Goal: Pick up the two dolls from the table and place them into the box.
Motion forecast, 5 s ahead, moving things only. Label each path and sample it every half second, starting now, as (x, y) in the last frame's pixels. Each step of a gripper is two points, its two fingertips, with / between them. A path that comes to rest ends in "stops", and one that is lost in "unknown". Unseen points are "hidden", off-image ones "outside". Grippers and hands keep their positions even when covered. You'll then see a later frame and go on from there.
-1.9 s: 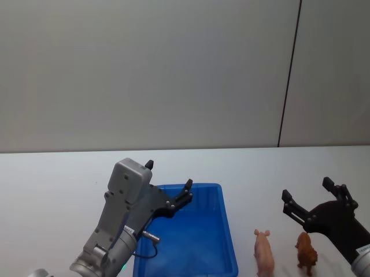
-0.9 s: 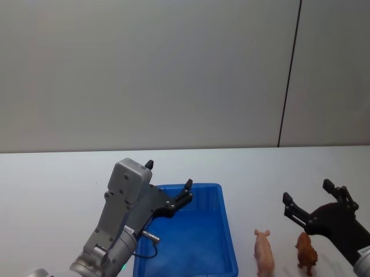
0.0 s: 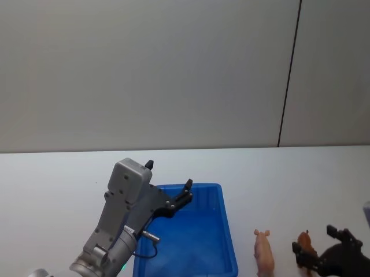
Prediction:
brown toy lion: (306, 253) (306, 253) (306, 249) (301, 226) (274, 203) (235, 220) (194, 248) (170, 265) stops
right gripper: (294, 244)/(329, 227) (296, 259)/(323, 245) (299, 255)/(317, 246) (295, 236)/(312, 226) (268, 215)/(285, 202) (241, 218)/(261, 199) (215, 226)/(238, 201) (209, 234)/(236, 207) (234, 243)/(263, 218) (249, 254)/(279, 232) (251, 263)/(277, 246)

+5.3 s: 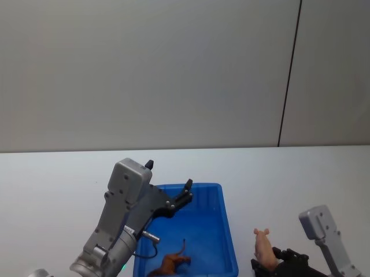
brown toy lion: (170, 265) (170, 265) (170, 265) (166, 264) (162, 263) stops
pink toy pig: (265, 252) (267, 239) (258, 214) (218, 233) (186, 249) stops
left gripper: (151, 162)/(190, 181) (151, 162)/(190, 181) (151, 162)/(190, 181) (151, 162)/(190, 181) (151, 162)/(190, 181) (151, 162)/(190, 181) (148, 163)/(187, 183) (128, 178)/(168, 198) (92, 216)/(134, 231) (72, 248)/(115, 261) (71, 269)/(109, 274)
right gripper: (253, 262)/(273, 250) (261, 247)/(275, 237) (252, 222)/(267, 212) (220, 221)/(239, 206) (196, 222)/(220, 201) (212, 229)/(239, 201) (239, 233)/(265, 206) (248, 235)/(275, 207) (251, 235)/(278, 208) stops

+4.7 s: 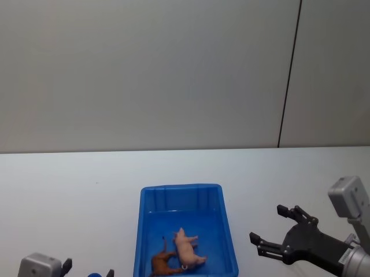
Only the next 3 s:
rounded blue toy: (94, 276) (94, 276) (96, 276) (108, 252) (122, 239) (140, 240) (158, 242)
left gripper: (69, 260)/(112, 271) (73, 276)/(108, 276) (86, 276)/(106, 276) (100, 246)/(120, 252) (117, 219)/(139, 231) (139, 199)/(167, 218) (161, 179)/(195, 205)

